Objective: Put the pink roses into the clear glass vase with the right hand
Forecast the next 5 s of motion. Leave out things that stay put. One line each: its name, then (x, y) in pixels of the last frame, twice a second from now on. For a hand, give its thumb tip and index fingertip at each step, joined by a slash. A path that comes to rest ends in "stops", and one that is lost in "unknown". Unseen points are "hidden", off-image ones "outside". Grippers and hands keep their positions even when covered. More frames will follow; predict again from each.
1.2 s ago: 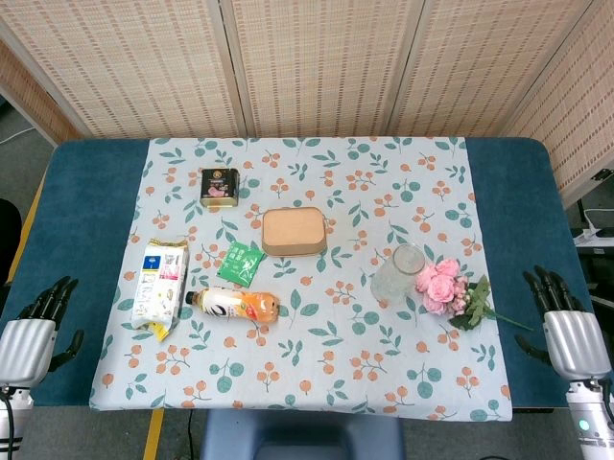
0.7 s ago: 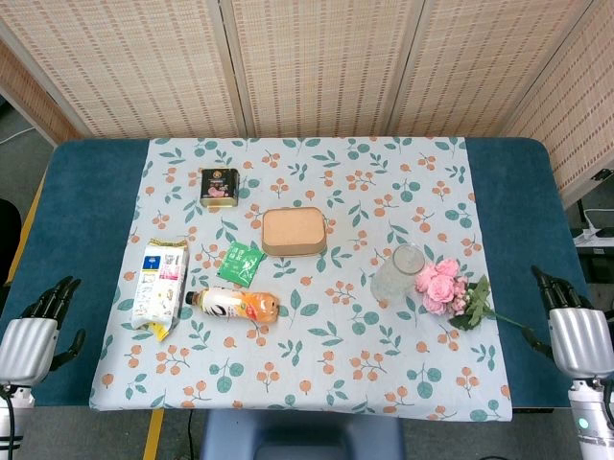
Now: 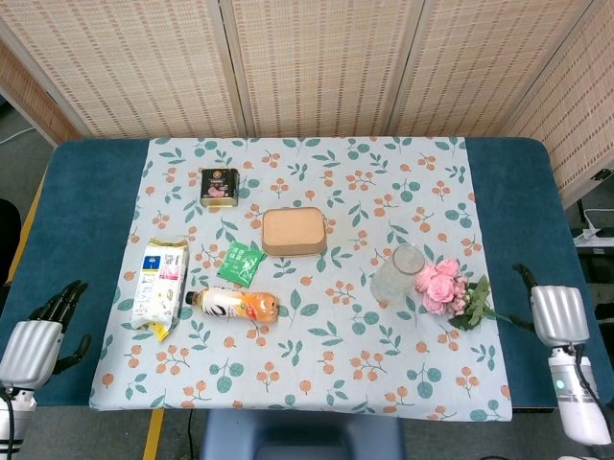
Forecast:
pink rose bouquet: (458, 294) (458, 294) (461, 296) (466, 290) (458, 283) (411, 278) (387, 263) (391, 242) (424, 234) (419, 245) (415, 247)
right robot hand: (509, 317)/(514, 266) (476, 316)/(477, 270) (468, 310)/(466, 274) (477, 306)/(477, 270) (479, 308)/(476, 258) (439, 304)/(431, 248) (414, 287)/(405, 237) (413, 268)/(408, 224) (424, 261)/(432, 218) (423, 272)/(428, 219) (424, 277)/(434, 204)

